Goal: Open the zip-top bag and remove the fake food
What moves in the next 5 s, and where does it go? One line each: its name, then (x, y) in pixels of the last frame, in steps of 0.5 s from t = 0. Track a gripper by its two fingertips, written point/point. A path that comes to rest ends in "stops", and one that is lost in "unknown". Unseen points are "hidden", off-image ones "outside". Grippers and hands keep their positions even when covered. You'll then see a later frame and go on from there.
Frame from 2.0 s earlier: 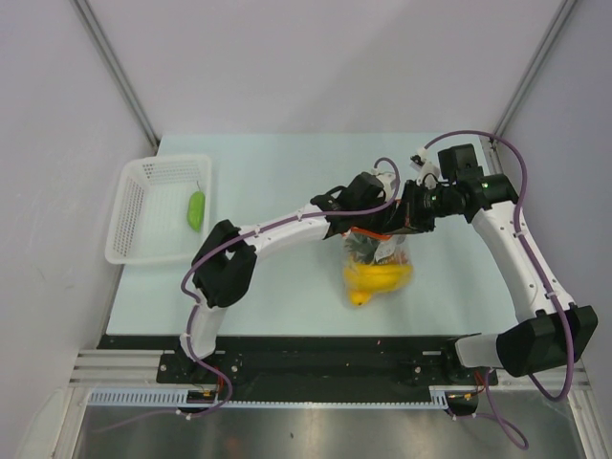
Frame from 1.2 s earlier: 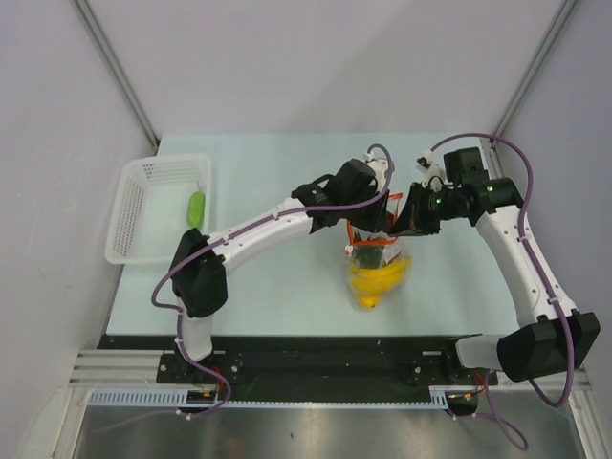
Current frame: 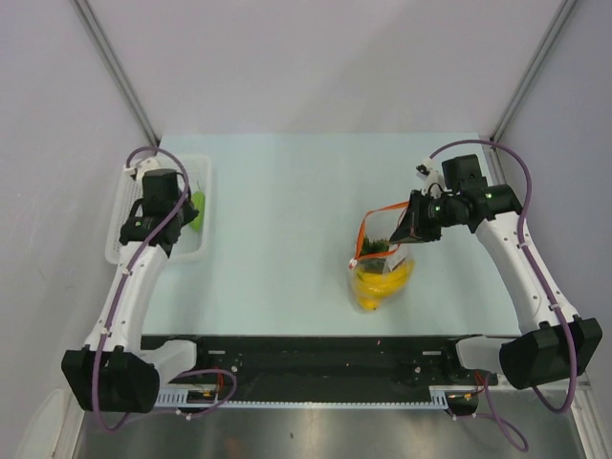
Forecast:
toy pineapple: (375, 258) (375, 258) (375, 258) (375, 258) (375, 258) (373, 258) (373, 259) (373, 260) (375, 256) (378, 247) (381, 231)
robot's left gripper: (181, 213)/(188, 208) (182, 241)/(189, 236) (178, 251)/(201, 238) (248, 200)/(265, 194) (386, 207)/(390, 209) (381, 232)/(386, 236) (369, 239)/(382, 249) (374, 250)/(376, 251) (387, 233)/(387, 233) (388, 233)/(388, 233) (385, 198)/(385, 198)
robot's right gripper: (392, 240)/(392, 240) (391, 241)/(391, 241) (391, 242)/(391, 242) (389, 243)/(389, 243) (390, 243)/(390, 243) (393, 244)/(393, 244) (394, 245)/(394, 245) (394, 245)/(394, 245) (393, 241)/(393, 241) (394, 239)/(394, 239) (397, 256)/(397, 256)

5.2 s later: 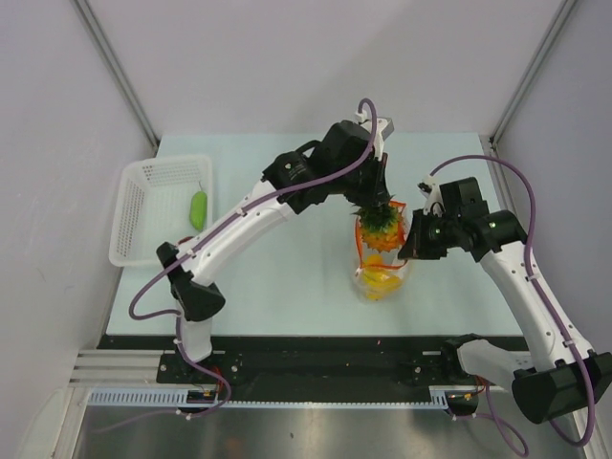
clear zip-top bag with orange zipper: (382, 253) (371, 248) (371, 250) (373, 250) (372, 250) (371, 249) (368, 246) stops
toy pineapple: (381, 227) (372, 218) (385, 211) (266, 146) (181, 174) (171, 177) (176, 182) (173, 194) (172, 201) stops
yellow banana bunch: (380, 277) (360, 267) stops
robot's left gripper: (388, 197)/(388, 197) (369, 193)/(369, 193) (377, 188)/(377, 188) (261, 126)/(261, 126) (165, 151)/(165, 151) (151, 165)/(151, 165) (160, 173)/(160, 173) (158, 207)/(168, 192) (145, 204)/(162, 182) (286, 226)/(305, 225) (356, 209)/(368, 214)
robot's right gripper: (400, 256)/(400, 256) (408, 251)/(408, 251) (406, 251)/(406, 251) (405, 251)/(405, 251) (404, 251)/(404, 251) (402, 247)/(402, 247) (400, 239)/(400, 239) (398, 240)/(398, 240) (395, 245)/(395, 245) stops

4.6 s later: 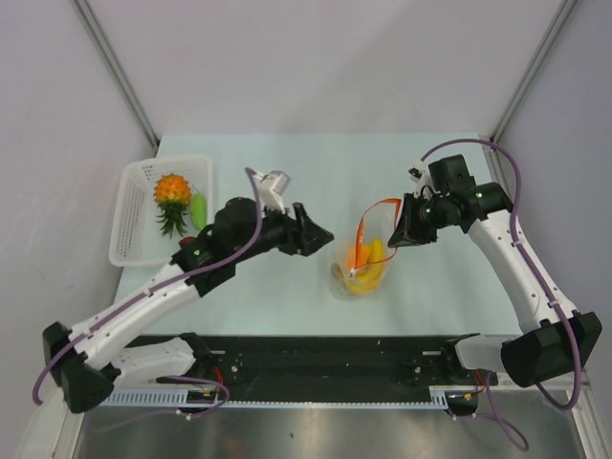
clear zip-top bag with orange zipper: (366, 250) (363, 247) (357, 246) (354, 248) (356, 250) (353, 249) (355, 252) (357, 258) (358, 261) (361, 261) (361, 250)
orange toy mango: (359, 258) (358, 257) (354, 253) (352, 254) (354, 256) (352, 255) (352, 257) (355, 262) (356, 265) (358, 262) (367, 243)
robot's left gripper: (313, 229)/(331, 233) (366, 204)/(374, 208) (370, 225)/(373, 226) (356, 241)/(358, 242) (348, 246)/(356, 250) (361, 238)/(368, 240) (357, 249)/(361, 250) (347, 257)/(360, 261) (346, 258)/(364, 264) (347, 254)/(363, 260) (362, 241)/(377, 246)
robot's right gripper: (390, 244)/(390, 244) (389, 240)/(389, 240) (378, 225)/(378, 225) (378, 227)/(378, 227) (379, 234)/(379, 234) (374, 232)/(374, 232) (377, 234)/(377, 234) (377, 236)/(377, 236) (379, 243)/(379, 243) (386, 254)/(386, 254) (396, 246)/(396, 246)

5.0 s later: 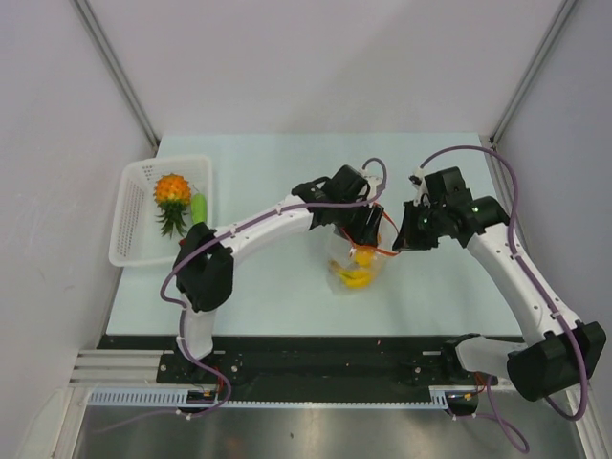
clear zip-top bag with orange zipper: (361, 251) (361, 244) (358, 255) (361, 252) (367, 252) (374, 249) (373, 249) (372, 249) (372, 250) stops
orange toy mango: (366, 243) (372, 240) (374, 237) (388, 216) (361, 219) (239, 177) (158, 214) (142, 234) (142, 237) (148, 240) (147, 241)
yellow banana bunch: (355, 268) (352, 262) (351, 271) (353, 262) (357, 262) (365, 262) stops
robot's left gripper: (360, 241)/(375, 247) (359, 240)/(373, 247) (357, 238)/(368, 251) (381, 208)/(395, 216) (368, 219)/(375, 228) (233, 175)/(251, 173) (137, 217)/(155, 208) (123, 226)/(142, 223) (128, 231)/(148, 228) (134, 212)/(160, 206) (327, 184)/(339, 189)
robot's right gripper: (395, 247)/(395, 247) (406, 234)/(406, 234) (404, 233)/(404, 233) (397, 242)/(397, 242) (412, 237)/(412, 237) (419, 240)/(419, 240) (416, 240)/(416, 240) (412, 240)/(412, 240) (410, 241)/(410, 241) (406, 239)/(406, 239) (399, 237)/(399, 237)

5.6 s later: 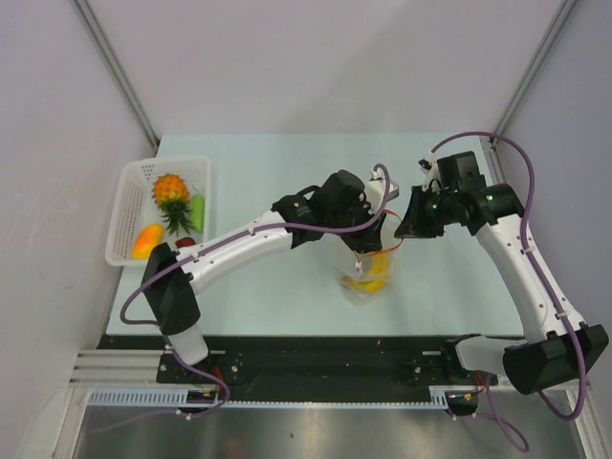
clear zip-top bag with orange zipper: (367, 251) (368, 252) (369, 262) (370, 266) (372, 266) (373, 268) (366, 260) (360, 234) (361, 225) (357, 205) (365, 207)
yellow banana bunch: (370, 267) (372, 268) (375, 273) (376, 275) (377, 275) (379, 275) (374, 262) (365, 227) (368, 216) (364, 200) (369, 202)
robot's left gripper: (377, 245)/(380, 248) (382, 239)/(385, 241) (360, 268)/(367, 274) (369, 269)/(381, 280) (373, 275)/(383, 285) (378, 282)/(379, 283) (374, 269)/(374, 269) (368, 229)/(368, 229) (369, 216)/(369, 216) (367, 199)/(367, 199) (370, 198)/(370, 198)
robot's right gripper: (397, 234)/(397, 234) (394, 234)/(394, 234) (394, 236)/(394, 236) (395, 241)/(395, 241) (395, 242)/(395, 242) (394, 243)/(395, 244) (395, 226)/(418, 234) (407, 224)/(436, 236) (392, 250)/(417, 261) (366, 234)/(392, 238) (372, 239)/(380, 239)

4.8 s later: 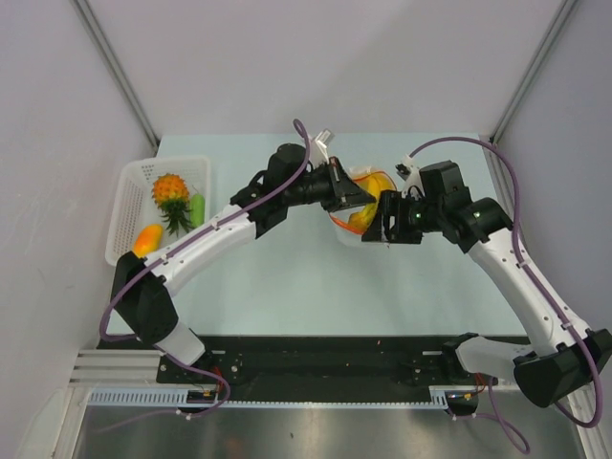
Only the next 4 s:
clear zip-top bag with orange zipper: (364, 207) (366, 207) (368, 208) (371, 207) (389, 218) (411, 230) (411, 227) (410, 227) (400, 230)
yellow banana bunch: (370, 202) (367, 201) (368, 201) (371, 201) (373, 205) (376, 212) (374, 226) (352, 228) (260, 192)
robot's left gripper: (372, 199)/(372, 199) (364, 197)/(364, 197) (365, 199)/(365, 199) (367, 193)/(367, 193) (368, 194)/(368, 194) (370, 211)/(370, 211) (370, 224)/(370, 224) (340, 235)/(340, 235) (267, 192)/(267, 192)
robot's right gripper: (364, 237)/(383, 239) (366, 243)/(385, 244) (379, 225)/(400, 228) (382, 240)/(391, 241) (390, 238)/(393, 239) (396, 230)/(398, 230) (406, 228)/(408, 229) (407, 235)/(409, 235) (400, 242)/(401, 242)

